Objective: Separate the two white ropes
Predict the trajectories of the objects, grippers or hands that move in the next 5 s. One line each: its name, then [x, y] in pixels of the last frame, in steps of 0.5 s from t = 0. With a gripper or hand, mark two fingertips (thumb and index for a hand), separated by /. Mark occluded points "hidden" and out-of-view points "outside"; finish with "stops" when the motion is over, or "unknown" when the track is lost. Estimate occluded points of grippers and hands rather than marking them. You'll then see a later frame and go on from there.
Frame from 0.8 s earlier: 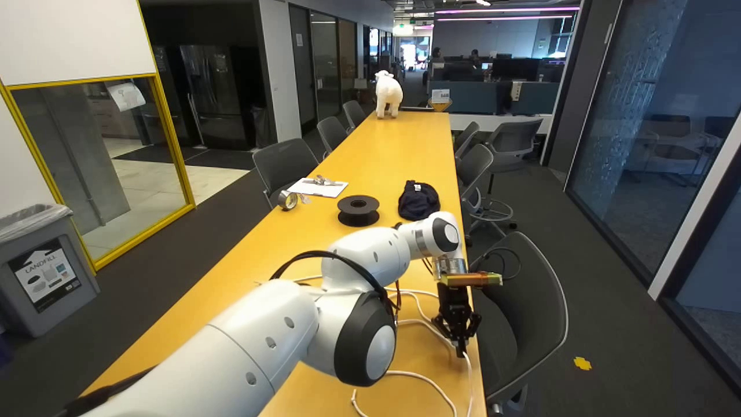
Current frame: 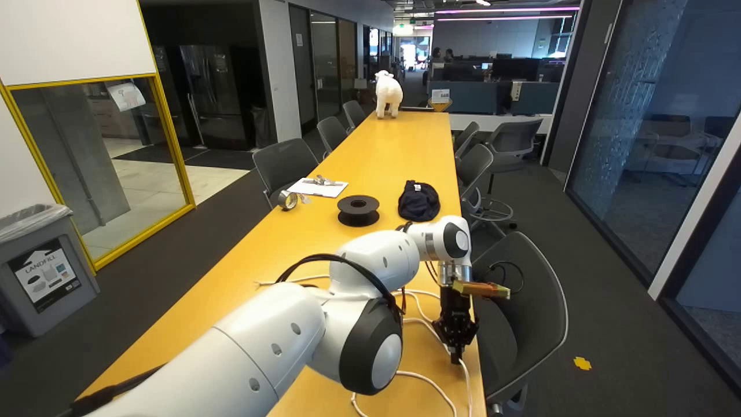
passerby's hand: outside outside outside outside outside outside outside [150, 141]/[155, 147] [211, 123]/[216, 128] [251, 110]/[256, 115] outside
gripper: [459, 364]/[458, 364] [451, 364]/[449, 364] [457, 363]/[445, 362] [472, 321]/[443, 323] [472, 283]/[439, 285] [464, 249]/[431, 252] [437, 223]/[407, 221] [410, 209]/[382, 206] [382, 201]/[355, 199] [358, 201]/[331, 199] [359, 203]/[333, 201]

